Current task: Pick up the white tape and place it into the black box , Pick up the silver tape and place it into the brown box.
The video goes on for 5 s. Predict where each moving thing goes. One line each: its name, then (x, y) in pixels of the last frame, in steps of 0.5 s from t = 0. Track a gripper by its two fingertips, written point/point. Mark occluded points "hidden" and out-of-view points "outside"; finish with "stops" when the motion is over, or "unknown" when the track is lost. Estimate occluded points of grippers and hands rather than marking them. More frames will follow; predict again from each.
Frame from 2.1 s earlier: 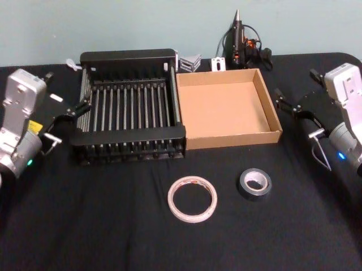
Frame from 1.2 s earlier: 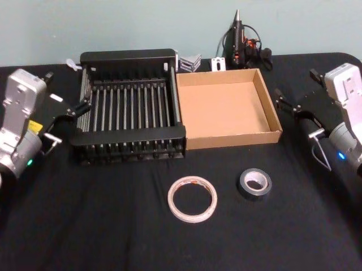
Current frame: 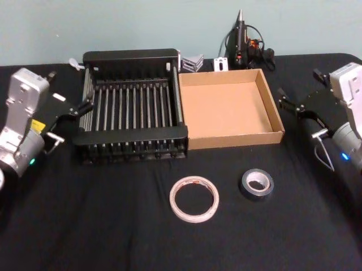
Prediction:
robot's right gripper: (280, 85)/(313, 68) (279, 90)/(313, 73) (273, 117)/(305, 98) (269, 162)/(299, 142) (266, 180)/(295, 163) (260, 178)/(288, 161) (259, 176)/(286, 160) (257, 175)/(285, 159) (256, 176)/(284, 159) (259, 173)/(280, 161) (266, 169)/(274, 165)

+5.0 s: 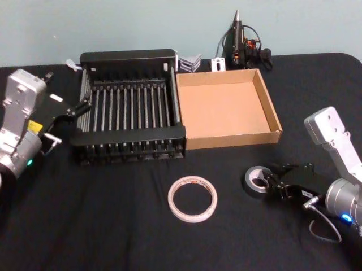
silver tape roll: (259, 181) (260, 182) (263, 162) (254, 121) (242, 101) (229, 99) (227, 100) (227, 105) stops
robot's right gripper: (266, 169)/(274, 165) (269, 168)/(273, 166) (271, 150)/(275, 147) (269, 103)/(273, 100) (248, 72)/(252, 70) (235, 81)/(239, 79) (234, 87)/(238, 86) (230, 88)/(240, 83) (224, 91)/(246, 80) (222, 92)/(249, 80) (225, 84)/(252, 71)

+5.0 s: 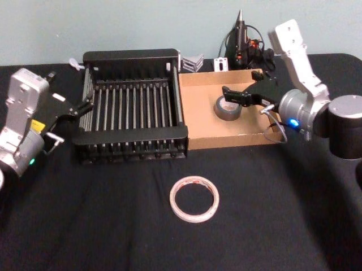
robot's right gripper: (225, 84)/(252, 71) (232, 105)/(259, 87) (219, 164)/(240, 138) (206, 191)/(223, 162) (197, 192)/(214, 163) (194, 188)/(211, 161) (193, 191)/(211, 164) (192, 191)/(211, 165) (193, 192)/(211, 165) (195, 187)/(207, 169) (199, 183)/(205, 174)

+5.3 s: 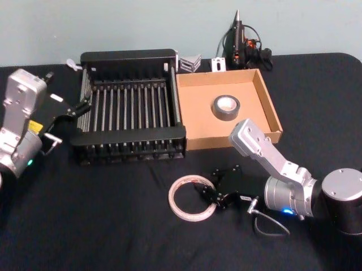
white tape roll: (193, 198) (195, 193) (194, 172) (190, 140) (187, 108) (170, 97) (149, 90) (133, 88) (139, 100) (143, 107) (143, 107)
robot's right gripper: (200, 182)/(205, 174) (203, 176)/(205, 172) (205, 158)/(207, 155) (204, 132)/(206, 129) (200, 85)/(202, 82) (172, 55)/(175, 52) (147, 56)/(150, 54) (142, 66)/(145, 63) (139, 67)/(147, 61) (133, 71)/(152, 56) (130, 74)/(154, 54)

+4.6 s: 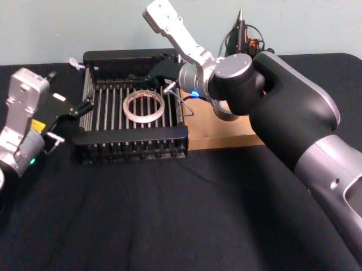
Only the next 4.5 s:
robot's right gripper: (132, 72)/(153, 55) (131, 73)/(155, 53) (147, 49)/(174, 30) (202, 47)/(233, 32) (217, 72)/(247, 59) (216, 80)/(246, 67) stops

